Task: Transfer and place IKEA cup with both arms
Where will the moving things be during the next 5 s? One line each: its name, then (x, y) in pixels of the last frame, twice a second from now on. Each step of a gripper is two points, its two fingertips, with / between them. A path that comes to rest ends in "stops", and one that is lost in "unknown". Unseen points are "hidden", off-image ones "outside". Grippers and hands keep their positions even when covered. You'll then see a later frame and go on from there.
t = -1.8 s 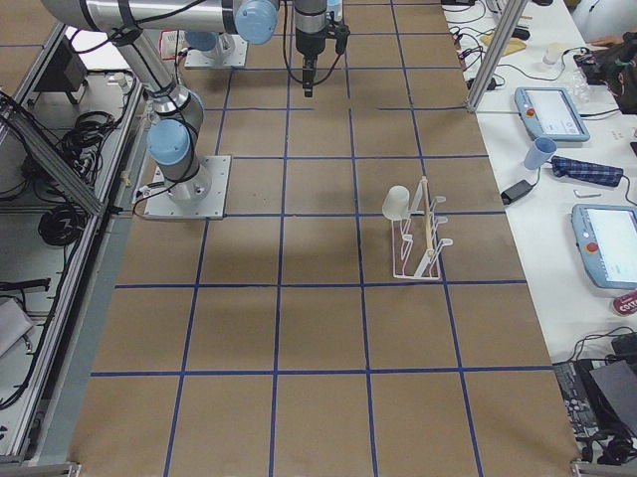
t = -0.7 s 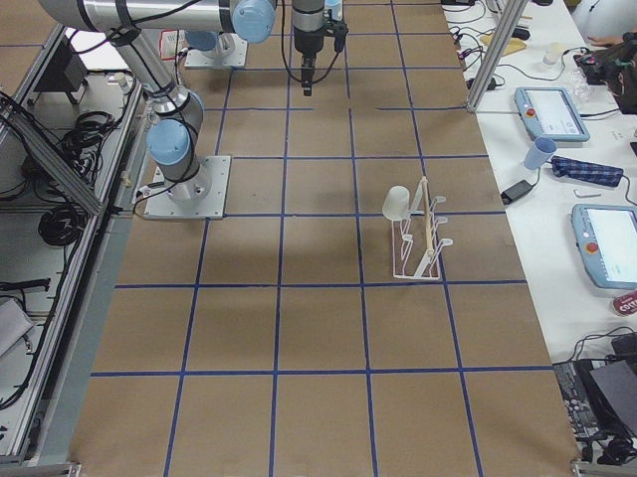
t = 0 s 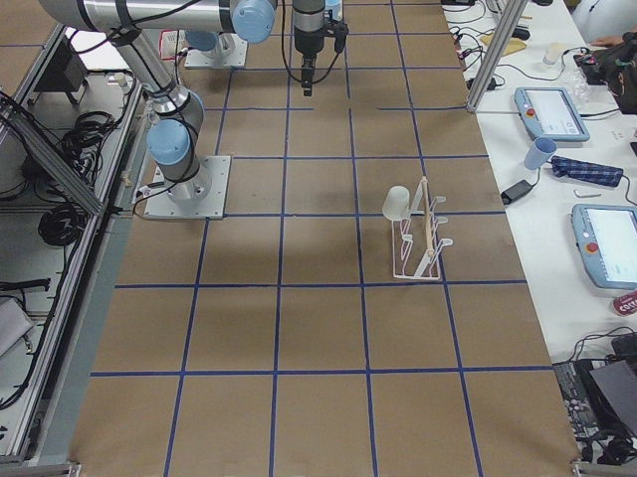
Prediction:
robot's right gripper: (311, 76)/(308, 96) (314, 79)/(310, 99) (325, 100)/(322, 121) (349, 129)/(349, 151) (369, 154)/(374, 176) (376, 176)/(383, 199) (385, 180)/(392, 203) (391, 183)/(398, 207) (391, 186)/(398, 209) (396, 187)/(402, 209) (399, 186)/(405, 208)

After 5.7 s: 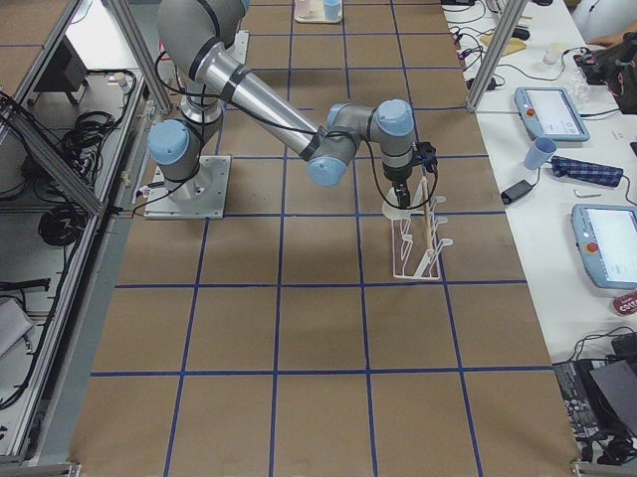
white plastic cup: (396, 203) (395, 201) (396, 199) (394, 195) (386, 181) (374, 145) hidden hidden hidden hidden hidden
robot's left gripper: outside outside outside outside outside outside outside outside (339, 4)/outside outside outside
robot's right gripper: (397, 188)/(403, 208) (397, 190)/(402, 207) (396, 189)/(401, 206) (396, 183)/(401, 200) (381, 158)/(386, 175) (372, 133)/(377, 151) (364, 76)/(367, 95) (350, 22)/(350, 44) outside/(346, 16) stops

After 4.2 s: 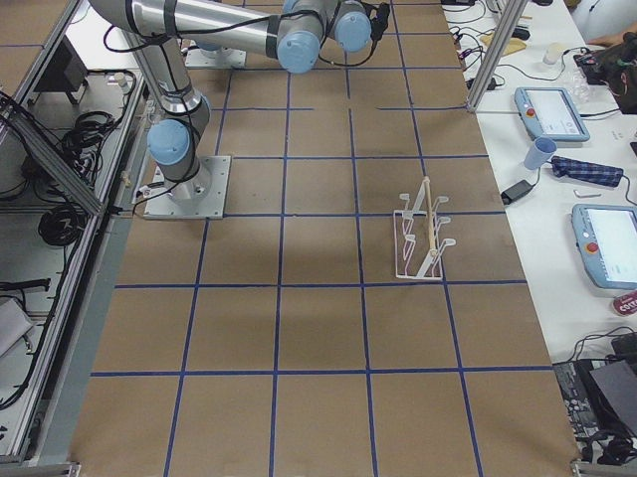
robot's left gripper: (337, 4)/outside outside outside outside outside outside outside outside outside outside outside
robot's right gripper: outside/(346, 14) outside/(344, 17) outside/(344, 15) outside/(343, 14) outside/(343, 14) outside/(343, 13) outside/(341, 16) outside/(345, 24) (361, 5)/(347, 36) (355, 42)/(341, 72) (340, 70)/(331, 92)

